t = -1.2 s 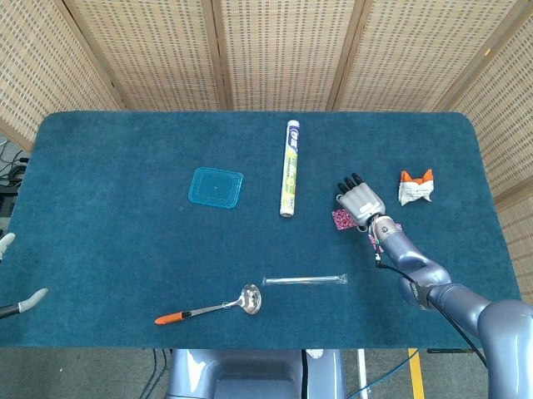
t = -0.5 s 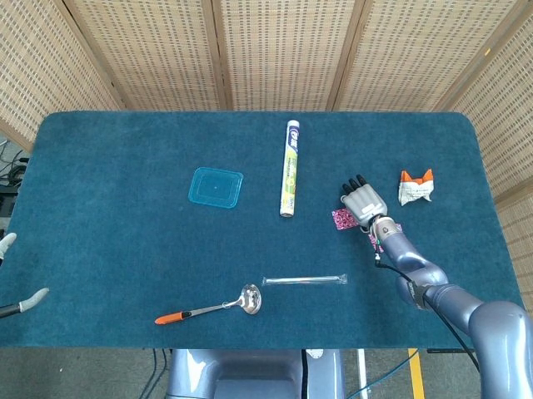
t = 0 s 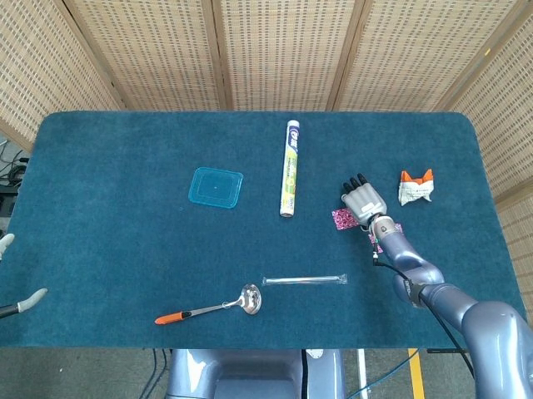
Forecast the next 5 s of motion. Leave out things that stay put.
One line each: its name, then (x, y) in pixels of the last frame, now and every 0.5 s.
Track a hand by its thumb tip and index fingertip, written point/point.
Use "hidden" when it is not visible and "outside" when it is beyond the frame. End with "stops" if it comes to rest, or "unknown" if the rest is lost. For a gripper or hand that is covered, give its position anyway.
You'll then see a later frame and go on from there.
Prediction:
pink patterned card: (350, 218) (350, 218) (350, 218) (350, 218) (350, 218) (349, 217) (348, 216) (354, 217) (370, 222) (385, 231) (387, 236)
right robot hand: (362, 224)/(345, 202) (362, 224)/(345, 202) (362, 224)/(346, 203) (362, 224)/(346, 203) (362, 224)/(346, 203) (362, 224)/(345, 202) (361, 224)/(345, 201) (367, 225)/(351, 201) (384, 231)/(368, 206) (399, 239)/(383, 213) (401, 242)/(385, 215)

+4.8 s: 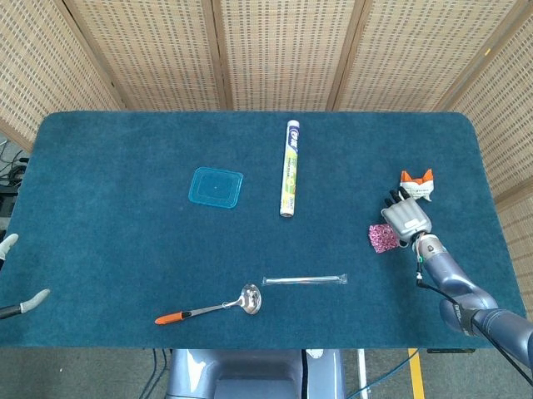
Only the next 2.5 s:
right robot hand: (401, 242)/(385, 215) (402, 243)/(386, 214) (404, 239)/(391, 209) (413, 239)/(408, 207) (439, 257)/(441, 224) (458, 276)/(464, 242)

